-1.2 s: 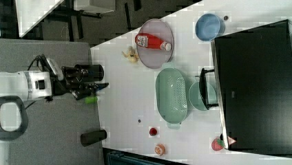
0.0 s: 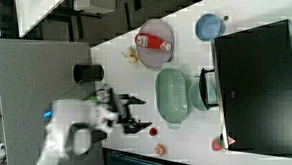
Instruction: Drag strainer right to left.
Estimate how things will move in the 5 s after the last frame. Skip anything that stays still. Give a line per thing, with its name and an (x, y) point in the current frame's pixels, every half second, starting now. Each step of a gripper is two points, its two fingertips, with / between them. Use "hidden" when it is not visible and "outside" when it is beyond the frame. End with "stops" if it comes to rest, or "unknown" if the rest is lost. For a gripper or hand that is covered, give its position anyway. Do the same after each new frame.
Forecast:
green oval strainer: (172, 95) (172, 95) (172, 95) (166, 97) (158, 99) (149, 101) (142, 100) (134, 101) (126, 101) (124, 101) (122, 101)
black robot gripper: (146, 102)/(152, 123) (156, 95)/(161, 114) (166, 87)/(170, 106) (163, 88)/(166, 105) (156, 91)/(159, 108) (149, 94)/(152, 110) (142, 94)/(144, 109) (135, 94)/(137, 109) (129, 95)/(130, 109) (125, 93)/(126, 107) (117, 90)/(120, 105)

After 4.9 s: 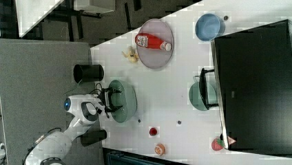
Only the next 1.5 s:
black robot gripper: (122, 92)/(123, 106) (102, 85)/(112, 101) (88, 77)/(107, 96) (89, 71)/(119, 97)

